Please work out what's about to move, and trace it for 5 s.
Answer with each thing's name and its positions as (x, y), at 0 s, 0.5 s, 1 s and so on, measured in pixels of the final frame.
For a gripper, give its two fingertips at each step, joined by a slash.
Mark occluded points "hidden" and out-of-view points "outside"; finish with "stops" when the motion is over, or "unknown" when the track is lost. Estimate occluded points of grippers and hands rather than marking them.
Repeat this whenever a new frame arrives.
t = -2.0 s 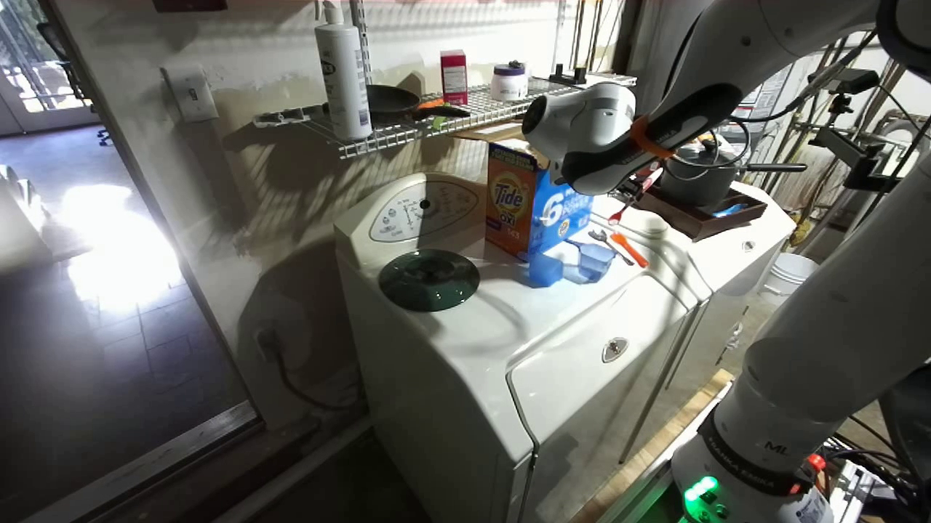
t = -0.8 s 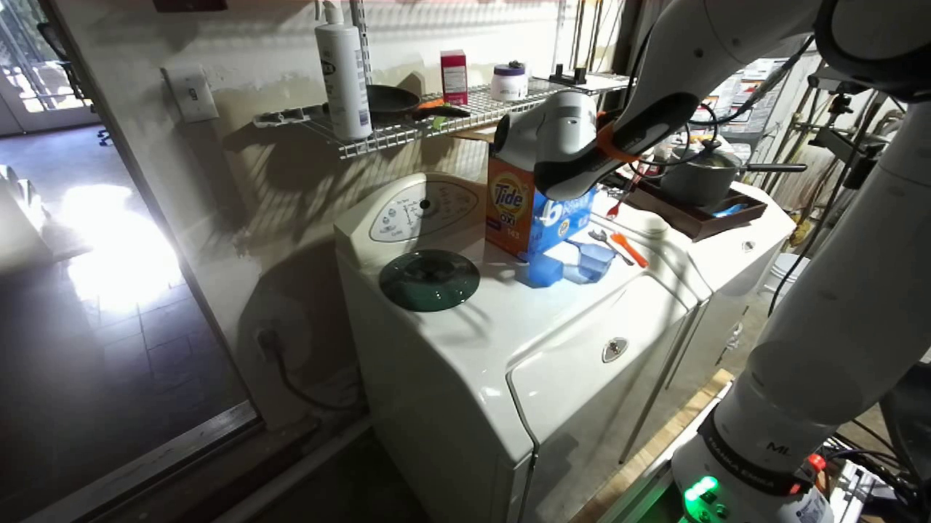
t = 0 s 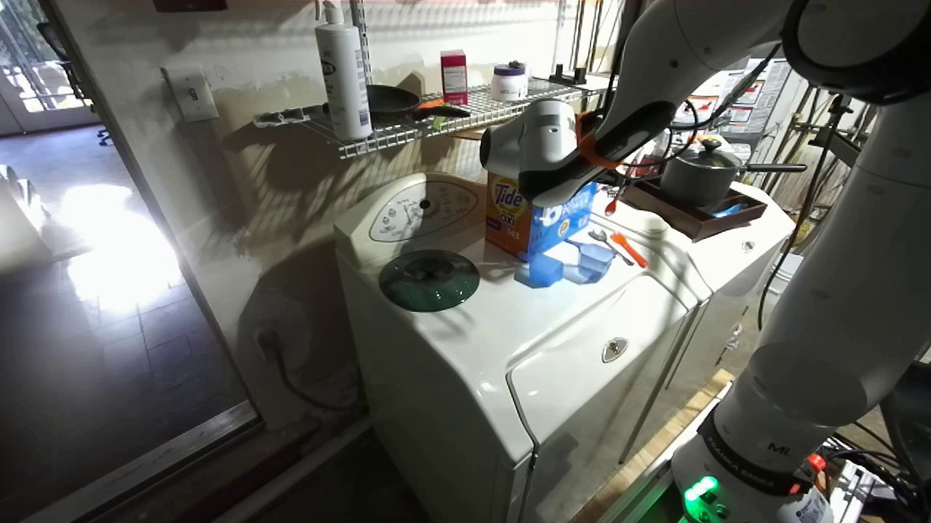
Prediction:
red plastic spoon: (623, 185) (623, 180) (623, 176) (623, 172) (623, 171) (619, 176) (613, 184) (594, 193) (571, 204) (554, 218) (537, 235)
gripper: (622, 178)/(627, 179) (622, 173)/(627, 175) (622, 170)/(627, 171) (623, 166)/(627, 167) (622, 165)/(627, 166) (619, 167)/(624, 168) (615, 176)/(619, 179) (598, 186)/(601, 189) (571, 200)/(574, 204) (559, 212)/(562, 215) (538, 231)/(541, 234)

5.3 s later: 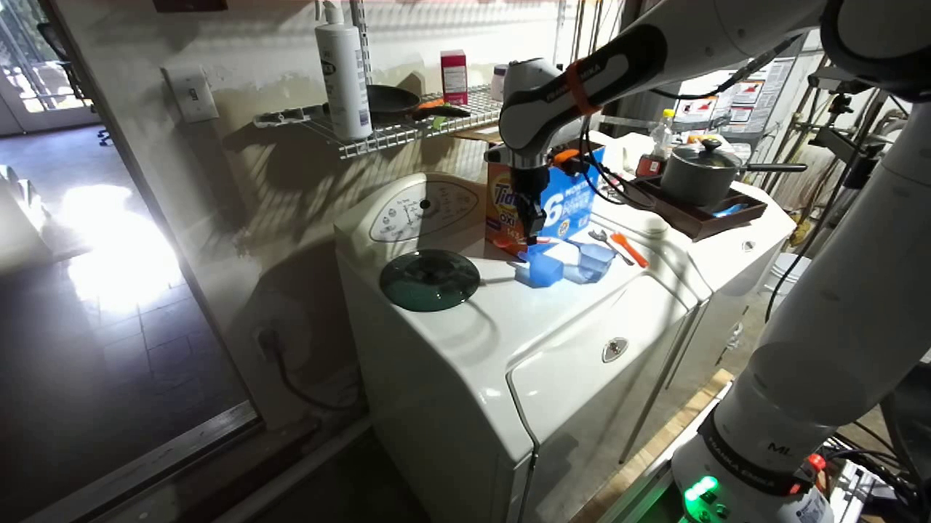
red plastic spoon: (528, 245) (521, 253) (520, 256) (538, 246) (549, 241) (535, 240) (520, 243) (512, 253) (507, 258) stops
gripper: (529, 240)/(531, 243) (519, 253)/(521, 256) (525, 253)/(526, 255) (547, 242)/(548, 245) (561, 233)/(561, 237) (544, 233)/(545, 237) (521, 240)/(521, 243) (509, 253)/(509, 256) stops

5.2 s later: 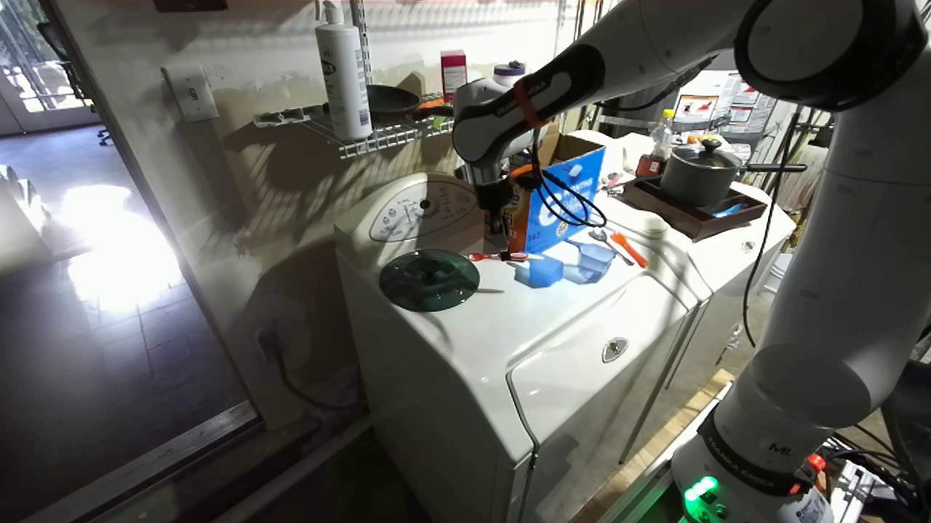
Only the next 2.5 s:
red plastic spoon: (502, 257) (502, 257) (503, 281) (505, 296) stops
gripper: (507, 256)/(506, 259) (506, 256)/(506, 259) (506, 252)/(505, 259) (511, 250)/(504, 266) (523, 239)/(511, 258) (540, 207)/(529, 231)

